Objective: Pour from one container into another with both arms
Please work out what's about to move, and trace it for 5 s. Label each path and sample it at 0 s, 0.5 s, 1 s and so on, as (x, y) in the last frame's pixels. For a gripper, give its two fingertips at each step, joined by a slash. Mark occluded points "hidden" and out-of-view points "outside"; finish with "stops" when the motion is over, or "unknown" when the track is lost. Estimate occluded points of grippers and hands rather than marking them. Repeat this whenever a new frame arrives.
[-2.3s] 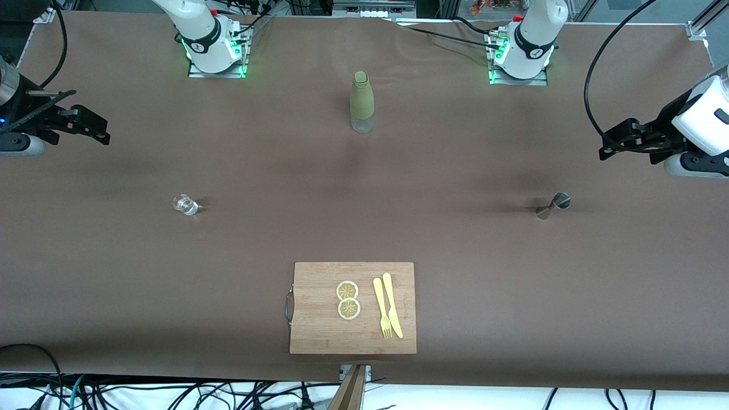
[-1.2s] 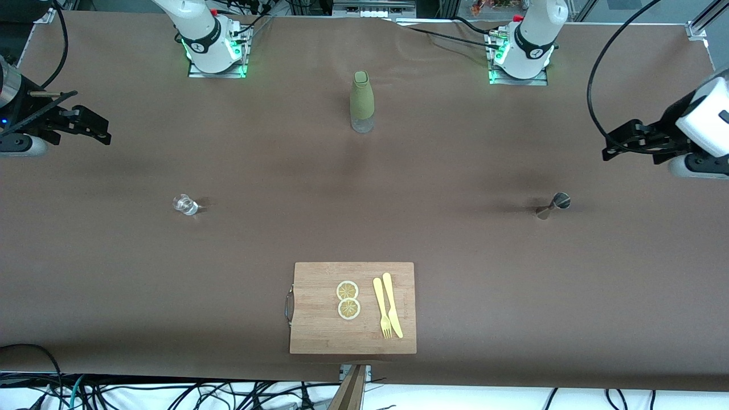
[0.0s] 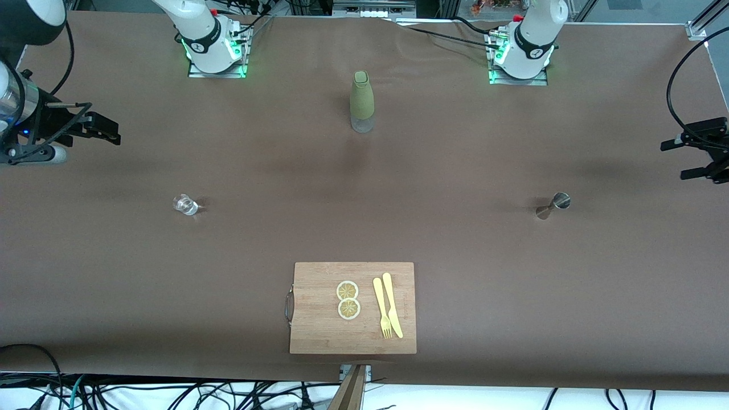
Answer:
metal jigger: (554, 206) (554, 206) (554, 206) (554, 206) (554, 206) (554, 206) (554, 206) (552, 204) (548, 204) (496, 215) (424, 219)
robot's left gripper: (661, 148)/(680, 174) (634, 160)/(639, 191) (601, 175)/(605, 206) (575, 183)/(581, 213) (549, 189)/(555, 218) (545, 190)/(550, 217) (543, 191)/(547, 216) (542, 199)/(544, 208) (541, 203)/(543, 209) (490, 214)/(490, 221) (415, 219)/(415, 226)
robot's right gripper: (72, 143)/(116, 141) (69, 158)/(99, 136) (92, 180)/(103, 148) (121, 201)/(126, 169) (153, 218)/(160, 188) (179, 218)/(184, 190) (187, 222)/(194, 194) (193, 221)/(199, 193) (199, 216)/(203, 195) (203, 211)/(204, 201) (204, 210)/(205, 203)

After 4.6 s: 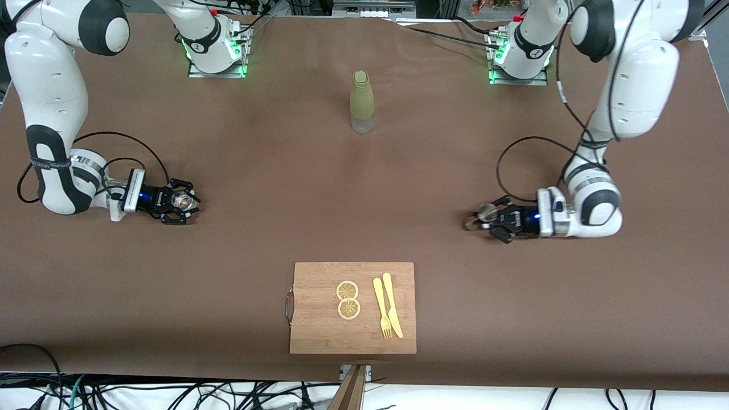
small clear glass: (186, 203) (187, 203) (205, 209) (223, 214) (242, 209) (261, 198) (268, 194) (272, 194) stops
metal jigger: (480, 218) (409, 219) (367, 214) (326, 208) (311, 205) (303, 203) stops
robot's left gripper: (473, 216)/(474, 223) (398, 218)/(398, 225) (351, 211)/(351, 218) (322, 206)/(321, 213) (305, 204)/(305, 211) (298, 202)/(299, 209) stops
robot's right gripper: (203, 210)/(204, 202) (206, 210)/(208, 204) (224, 215)/(224, 209) (245, 220)/(246, 214) (266, 214)/(266, 209) (284, 202)/(284, 197) (290, 200)/(290, 194) (292, 202)/(293, 196) (291, 205)/(291, 199) stops

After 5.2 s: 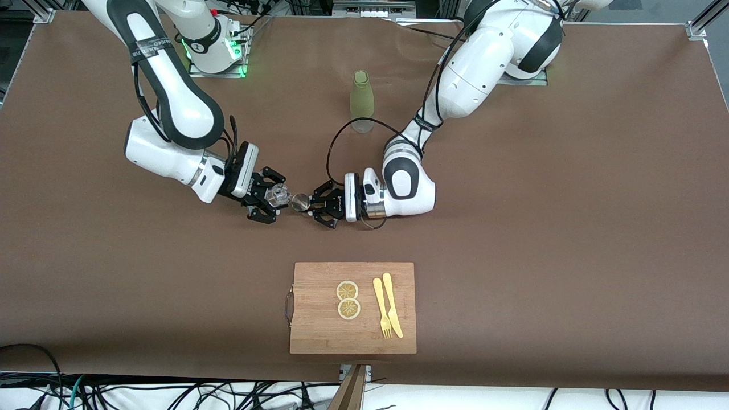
small clear glass: (278, 196) (280, 196) (281, 196) (282, 195) (281, 194) (263, 193) (245, 193) (219, 194) (190, 198) (201, 200) (208, 203)
metal jigger: (302, 205) (302, 205) (303, 205) (303, 205) (304, 206) (313, 212) (322, 218) (342, 225) (401, 228) (478, 224) (532, 210)
robot's left gripper: (298, 204)/(299, 211) (298, 204)/(298, 211) (299, 205)/(299, 212) (299, 205)/(299, 212) (298, 205)/(299, 212) (298, 206)/(298, 213) (305, 214)/(305, 221) (334, 225)/(334, 232) (389, 229)/(389, 236) (471, 223)/(470, 229) (524, 209)/(524, 216)
robot's right gripper: (292, 209)/(293, 204) (292, 210)/(293, 206) (296, 210)/(297, 205) (295, 209)/(296, 204) (297, 207)/(298, 202) (304, 195)/(305, 190) (289, 193)/(290, 187) (239, 207)/(241, 202) (208, 208)/(210, 203) (220, 207)/(221, 202) (226, 210)/(227, 205)

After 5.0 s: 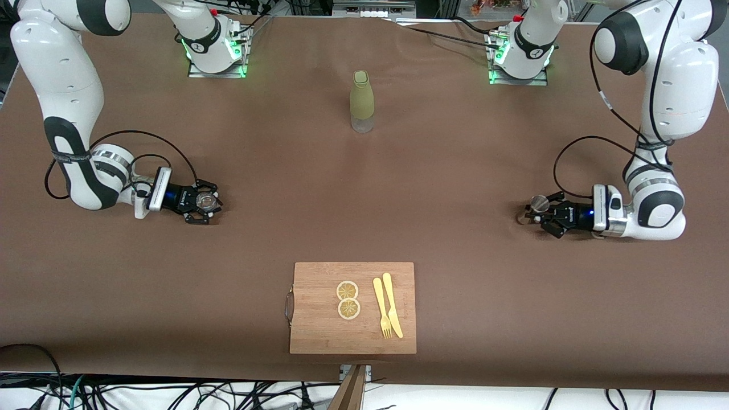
metal jigger: (533, 210) (549, 204) stops
robot's left gripper: (525, 209)/(524, 215) (541, 203)/(541, 209) (539, 201)/(539, 207) (538, 194)/(537, 211) (576, 190)/(572, 220) (596, 193)/(597, 223) (584, 195)/(603, 222) (628, 202)/(665, 228) (630, 156)/(672, 169) (623, 127)/(665, 134) (616, 129)/(659, 136)
robot's right gripper: (226, 210)/(227, 205) (225, 213)/(228, 201) (211, 218)/(217, 192) (183, 215)/(190, 188) (157, 214)/(165, 185) (141, 209)/(150, 180) (124, 199)/(136, 172) (99, 186)/(117, 163) (67, 161)/(94, 143) (65, 138)/(102, 134) (51, 124)/(96, 125)

